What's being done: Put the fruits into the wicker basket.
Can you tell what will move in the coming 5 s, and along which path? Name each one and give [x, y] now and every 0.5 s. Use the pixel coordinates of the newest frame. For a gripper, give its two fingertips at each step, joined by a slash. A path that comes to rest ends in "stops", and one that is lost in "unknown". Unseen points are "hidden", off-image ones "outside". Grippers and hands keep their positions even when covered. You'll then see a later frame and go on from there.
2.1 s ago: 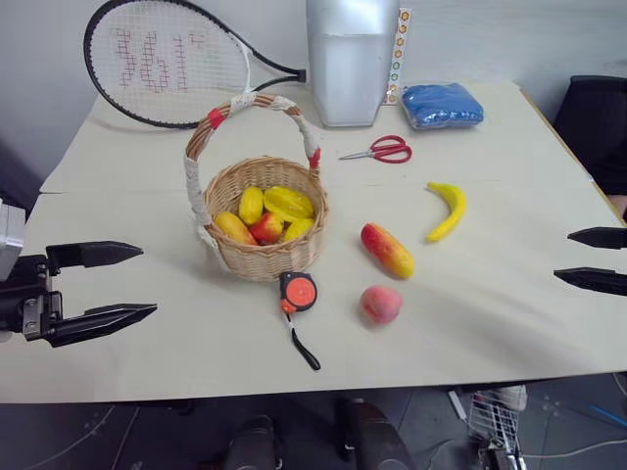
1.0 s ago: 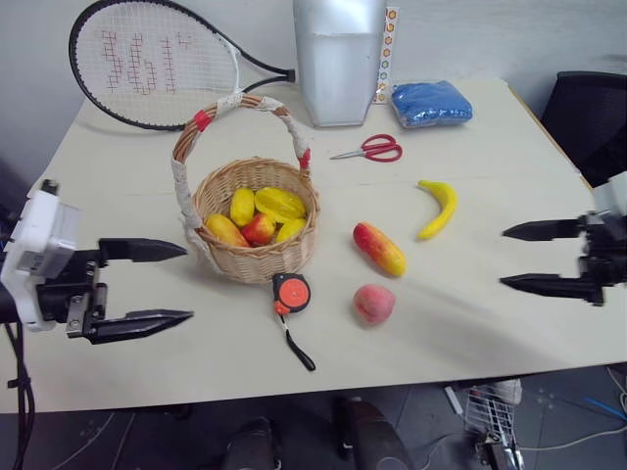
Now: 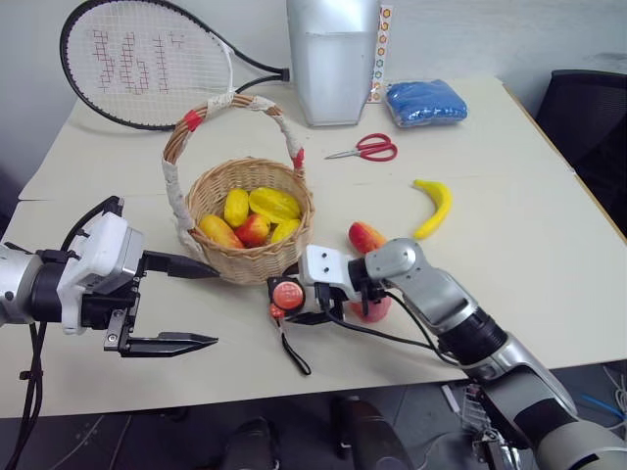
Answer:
orange and black tape measure: [286, 297] [293, 285] [378, 243] [544, 265] [538, 281] [541, 282] [538, 281] [529, 278] [531, 279] stops
pink peach: [370, 304] [369, 304] [373, 304] [367, 303] [366, 303] [368, 304] [352, 284] [278, 179] [262, 198] [256, 212] [259, 211]
red and yellow mango: [375, 249] [374, 249] [380, 250] [373, 248] [371, 249] [374, 250] [371, 250] [364, 250] [373, 241] [381, 232] [379, 234]
yellow banana: [438, 207] [437, 207] [444, 208] [435, 207] [434, 207] [437, 208] [433, 207] [425, 206] stops
wicker basket: [243, 205] [241, 204] [248, 204] [239, 205] [237, 205] [241, 205] [237, 205] [227, 207] stops
left gripper: [219, 274]/[218, 340] [223, 261]/[226, 323] [259, 248]/[260, 314] [290, 238]/[290, 305] [285, 236]/[284, 300] [281, 238]/[282, 303] [271, 231]/[277, 295] [235, 215]/[255, 275] [249, 209]/[269, 267] [264, 207]/[280, 267] [268, 207]/[282, 265]
right gripper: [282, 273]/[284, 319] [284, 267]/[285, 300] [369, 225]/[366, 258] [547, 248]/[525, 265] [524, 239]/[496, 266] [382, 276]/[376, 318] [345, 267]/[338, 293] [278, 157]/[259, 183] [360, 193]/[338, 222] [453, 224]/[426, 251] [391, 219]/[364, 244]

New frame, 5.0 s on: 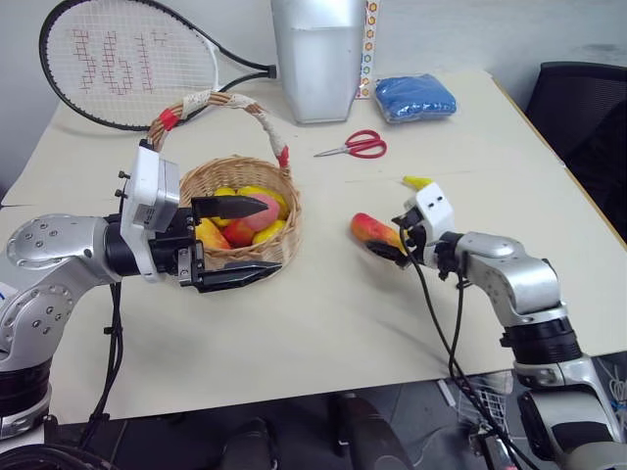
orange and black tape measure: [534, 277] [527, 274] [526, 275] [533, 278] [528, 274] [522, 269] [517, 267] [510, 266] stops
pink peach: [259, 211] [254, 212] [253, 212] [260, 213] [254, 214] [248, 214] [242, 215] [236, 216] stops
red and yellow mango: [379, 234] [347, 219] [246, 199] [229, 226] [225, 227] [220, 229] [214, 231] [207, 233] [200, 231] [205, 233] [205, 237]
yellow banana: [427, 203] [419, 199] [419, 199] [426, 202] [420, 200] [415, 198] [407, 197] [377, 202] [235, 191] [193, 203] [200, 219]
wicker basket: [228, 204] [221, 205] [220, 205] [227, 204] [221, 205] [215, 206] [208, 208] [201, 210] [193, 207] [199, 208] [199, 212]
left gripper: [268, 207]/[282, 265] [248, 206]/[267, 262] [221, 198]/[247, 255] [236, 196]/[260, 254] [254, 192]/[275, 253] [272, 188]/[291, 252] [264, 190]/[284, 250] [224, 196]/[248, 253] [178, 211]/[204, 267] [169, 211]/[196, 267] [170, 204]/[198, 260]
right gripper: [391, 219]/[364, 244] [359, 215]/[336, 233] [266, 182]/[244, 207] [330, 151]/[305, 182] [366, 167]/[345, 190] [403, 183]/[385, 198] [412, 194]/[395, 204] [385, 199]/[369, 209] [245, 184]/[229, 201] [248, 159]/[226, 184] [275, 149]/[248, 175]

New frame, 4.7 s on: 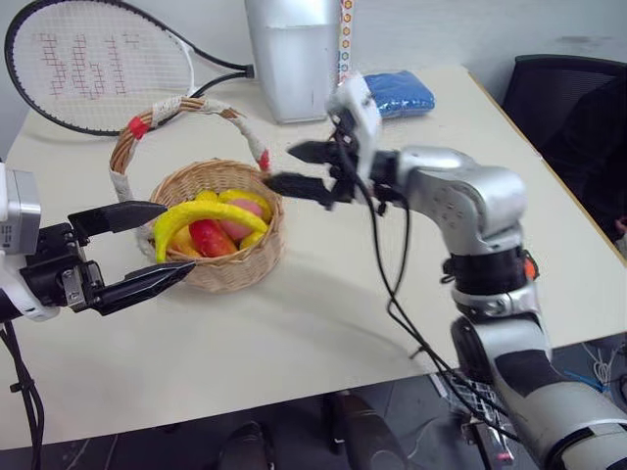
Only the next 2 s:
pink peach: [241, 217] [234, 219] [258, 217] [397, 206] [485, 203]
red and yellow mango: [209, 236] [203, 238] [226, 234] [362, 208] [452, 191]
yellow banana: [205, 218] [197, 220] [223, 216] [373, 187] [470, 170]
wicker basket: [204, 211] [196, 212] [222, 210] [376, 191] [477, 181]
left gripper: [168, 208]/[196, 263] [171, 202]/[200, 257] [182, 195]/[209, 250] [228, 186]/[249, 243] [260, 183]/[275, 239]
right gripper: [286, 151]/[262, 180] [267, 147]/[239, 171] [283, 159]/[265, 170] [441, 161]/[426, 170] [538, 175]/[524, 182]

